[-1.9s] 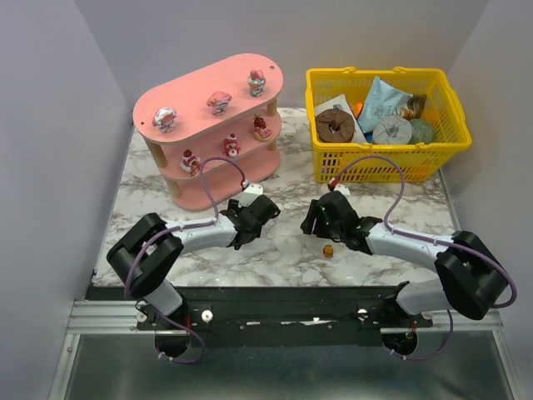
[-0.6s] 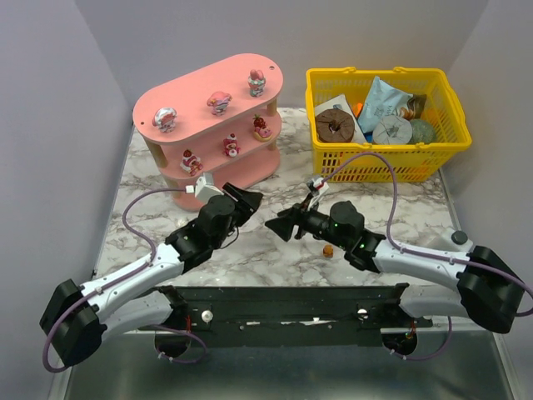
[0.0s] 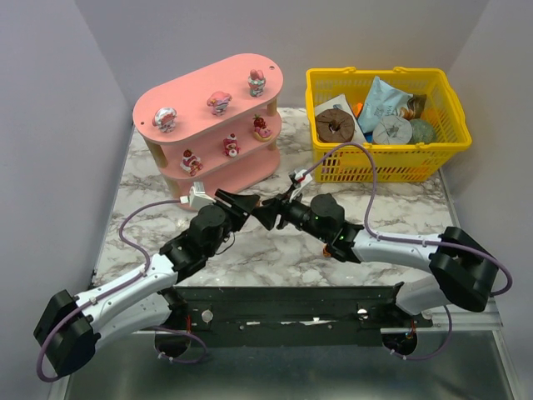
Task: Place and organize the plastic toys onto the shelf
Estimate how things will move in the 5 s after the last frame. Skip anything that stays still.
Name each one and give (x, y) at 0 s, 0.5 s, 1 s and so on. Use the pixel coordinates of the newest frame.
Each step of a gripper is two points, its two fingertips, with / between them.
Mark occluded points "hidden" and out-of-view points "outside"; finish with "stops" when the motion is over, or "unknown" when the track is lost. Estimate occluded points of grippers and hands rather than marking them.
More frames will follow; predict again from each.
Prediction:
small orange bear toy: (259, 203) (256, 204) (258, 216) (258, 227) (255, 225) hidden (256, 226) (256, 226) (256, 226) hidden hidden
robot's left gripper: (251, 205)/(258, 196) (249, 207)/(255, 198) (229, 214)/(244, 196) (213, 217)/(233, 201) (213, 218)/(234, 203) (213, 215)/(236, 203) (224, 202)/(253, 203) (228, 183)/(250, 199) (248, 206)/(258, 226) (258, 221)/(262, 234) (256, 222)/(261, 237)
robot's right gripper: (251, 210)/(261, 202) (249, 208)/(254, 204) (254, 220)/(260, 216) (255, 231)/(260, 226) (250, 229)/(257, 224) (245, 228)/(264, 215) (285, 205)/(309, 205) (302, 200)/(326, 206) (309, 208)/(332, 215) (328, 208)/(352, 220) (336, 210)/(360, 223)

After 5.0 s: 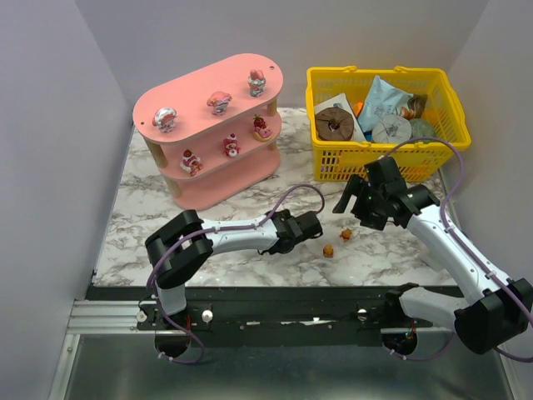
robot's left gripper: (256, 222)/(261, 237) (254, 217)/(258, 231) (253, 219)/(258, 231) (253, 221)/(256, 230) (251, 219)/(254, 226) (237, 211)/(241, 217) (225, 202)/(229, 208) (218, 193)/(223, 199) (209, 192)/(213, 198) (204, 191)/(209, 197) (199, 193)/(204, 199)
robot's right gripper: (336, 210)/(360, 223) (336, 209)/(361, 221) (336, 209)/(361, 221) (337, 209)/(361, 221) (336, 208)/(360, 220) (336, 206)/(360, 217) (337, 202)/(361, 213) (338, 197)/(363, 207) stops

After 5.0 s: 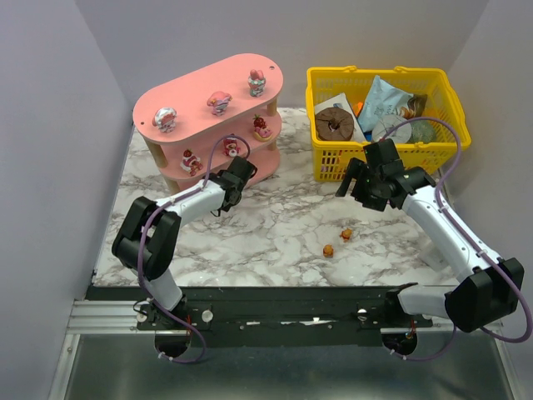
robot's left gripper: (199, 193)/(204, 199) (198, 193)/(204, 199) (196, 190)/(206, 201) (199, 191)/(209, 203) (222, 190)/(232, 203) (307, 214)/(312, 230) (330, 244)/(333, 261) (331, 254)/(333, 271) (329, 250)/(331, 267) (329, 246)/(331, 262) (327, 239)/(328, 255)
robot's right gripper: (339, 194)/(363, 204) (340, 194)/(364, 204) (340, 194)/(364, 204) (339, 193)/(363, 204) (340, 194)/(364, 205) (375, 179)/(398, 194) (398, 160)/(421, 179) (400, 165)/(423, 185) (405, 150)/(429, 171) stops

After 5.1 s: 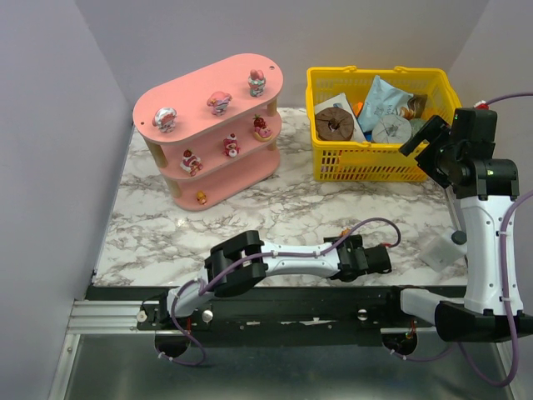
robot's left gripper: (326, 240)/(328, 255) (325, 244)/(326, 253) (323, 242)/(323, 250) (291, 211)/(293, 218) (251, 188)/(255, 194) (237, 181)/(241, 188) (231, 175)/(235, 182) (232, 176)/(237, 182) (232, 176)/(236, 183) (231, 174)/(238, 184) (236, 170)/(244, 182)
robot's right gripper: (403, 149)/(427, 170) (403, 147)/(426, 167) (403, 143)/(427, 164) (402, 137)/(424, 158) (398, 136)/(421, 157) (394, 136)/(416, 156) (394, 135)/(415, 155) (394, 135)/(415, 155) (390, 134)/(411, 154) stops

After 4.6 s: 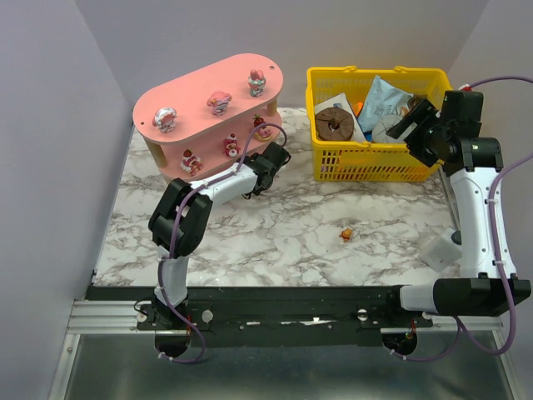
robot's left gripper: (231, 174)/(238, 184) (241, 170)/(249, 182) (306, 195)/(311, 211) (341, 231)/(343, 249) (352, 233)/(353, 252) (347, 225)/(349, 243) (348, 233)/(349, 244) (334, 231)/(336, 238) (308, 213)/(313, 218) (302, 204)/(309, 207) (289, 214)/(296, 216)
robot's right gripper: (390, 132)/(410, 151) (390, 131)/(411, 150) (404, 111)/(428, 131) (407, 121)/(432, 141) (406, 124)/(431, 144) (406, 124)/(431, 143) (406, 124)/(431, 143) (405, 127)/(429, 146) (394, 133)/(418, 150) (386, 145)/(408, 160) (373, 169)/(393, 179)

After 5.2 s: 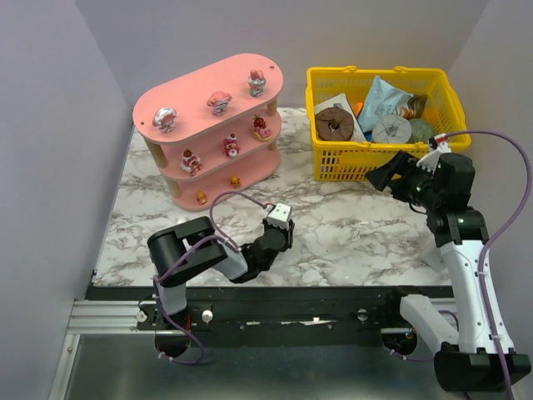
small orange bear toy: hidden (288, 222) hidden hidden (277, 227) (277, 227) (277, 227) (277, 227) hidden hidden (286, 219)
robot's left gripper: (286, 220)/(293, 222) (284, 219)/(292, 221) (268, 222)/(290, 228) (281, 202)/(308, 210) (260, 205)/(283, 210) (256, 193)/(276, 196) (255, 179)/(276, 182) (251, 180)/(273, 183) (248, 184)/(270, 188) (247, 184)/(269, 188) (259, 187)/(279, 192)
robot's right gripper: (368, 173)/(387, 182) (370, 176)/(390, 181) (369, 174)/(389, 179) (365, 177)/(386, 183) (330, 200)/(349, 204) (290, 218)/(310, 218) (272, 220)/(289, 221) (274, 232)/(288, 234) (271, 227)/(281, 229) (278, 227)/(283, 227) (283, 230)/(287, 226)

